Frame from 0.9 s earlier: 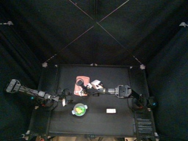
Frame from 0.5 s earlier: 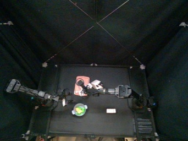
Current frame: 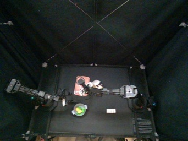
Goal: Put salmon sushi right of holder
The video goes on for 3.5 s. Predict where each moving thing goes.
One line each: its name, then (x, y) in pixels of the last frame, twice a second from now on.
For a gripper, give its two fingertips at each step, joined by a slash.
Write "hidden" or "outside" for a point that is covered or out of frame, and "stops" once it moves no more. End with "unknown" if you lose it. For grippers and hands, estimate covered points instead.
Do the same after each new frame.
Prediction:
salmon sushi: (81, 89) (87, 88) (96, 87) (105, 87) (112, 87) stops
robot's right gripper: (80, 90)/(84, 86) (86, 88)/(90, 84) (94, 86)/(99, 83) (108, 87)/(113, 86) (109, 89)/(114, 89) (108, 89)/(113, 89) stops

